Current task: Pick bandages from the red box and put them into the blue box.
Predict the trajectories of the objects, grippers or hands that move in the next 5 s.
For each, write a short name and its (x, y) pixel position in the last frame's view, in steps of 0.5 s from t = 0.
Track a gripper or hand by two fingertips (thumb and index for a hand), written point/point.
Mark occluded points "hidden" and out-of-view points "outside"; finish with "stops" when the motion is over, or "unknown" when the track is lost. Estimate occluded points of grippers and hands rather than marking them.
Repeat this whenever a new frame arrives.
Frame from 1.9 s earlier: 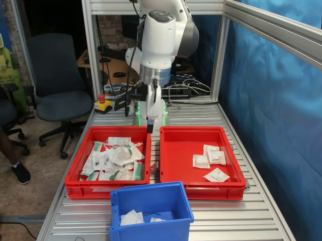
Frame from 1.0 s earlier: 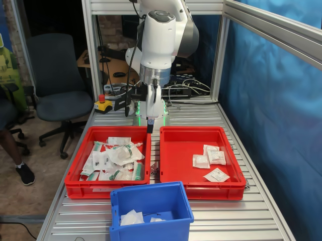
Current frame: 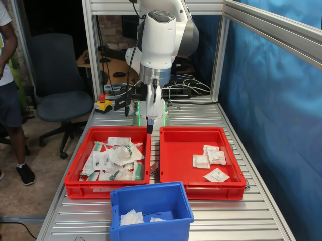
gripper: (149, 116)/(149, 129) (149, 116)/(149, 129) (149, 116)/(149, 129) (149, 116)/(149, 129) (149, 116)/(149, 129) (149, 117)/(150, 130) (153, 126)/(155, 140) (156, 138)/(158, 152) (167, 141)/(170, 155) (184, 142)/(189, 155) (193, 147)/(199, 160)

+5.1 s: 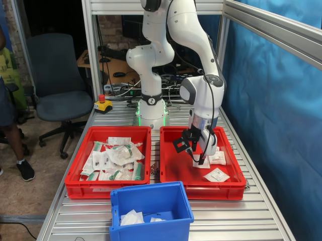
white bandage packet: (201, 161) (201, 161) (201, 161) (201, 161) (201, 161) (201, 161) (201, 160) (200, 160) (193, 159) (177, 150) (165, 135)
gripper: (194, 148)/(201, 161) (197, 148)/(205, 161) (200, 147)/(210, 160) (198, 150)/(207, 163) (197, 151)/(206, 164) (198, 152)/(205, 162) (200, 154)/(203, 160) (201, 156)/(202, 158) (195, 157)/(196, 159) (177, 147)/(178, 148) (162, 125)/(163, 126)

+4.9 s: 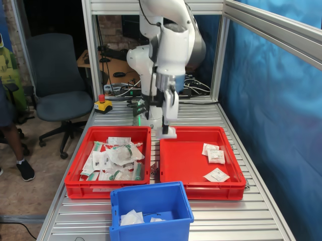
white bandage packet: (166, 133) (159, 141) (152, 150) (146, 160) (140, 173) (137, 175) (136, 174) (133, 216) stops
human hand on the left: outside outside outside outside outside outside outside (36, 67)/(36, 73) (44, 71)/(42, 77) (51, 74)/(49, 80) (58, 76)/(55, 82)
human hand on the right: outside outside outside outside (1, 75)/(1, 82) (8, 75)/(7, 82) (17, 75)/(14, 82) (52, 73)/(50, 78) outside outside outside
gripper: (164, 128)/(165, 129) (155, 113)/(155, 114) (149, 134)/(149, 135) (145, 160)/(145, 161) (139, 169)/(138, 171) (137, 167)/(137, 169) (136, 167)/(136, 169) (137, 166)/(135, 170) (138, 162)/(134, 174) (143, 138)/(140, 153) (149, 106)/(149, 121)

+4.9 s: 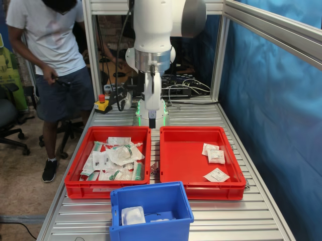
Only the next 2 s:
human hand on the left: (57, 77)/(54, 83) (64, 71)/(61, 77) (71, 65)/(68, 71) stops
gripper: (151, 108)/(151, 123) (142, 109)/(141, 122) (144, 112)/(144, 124) stops

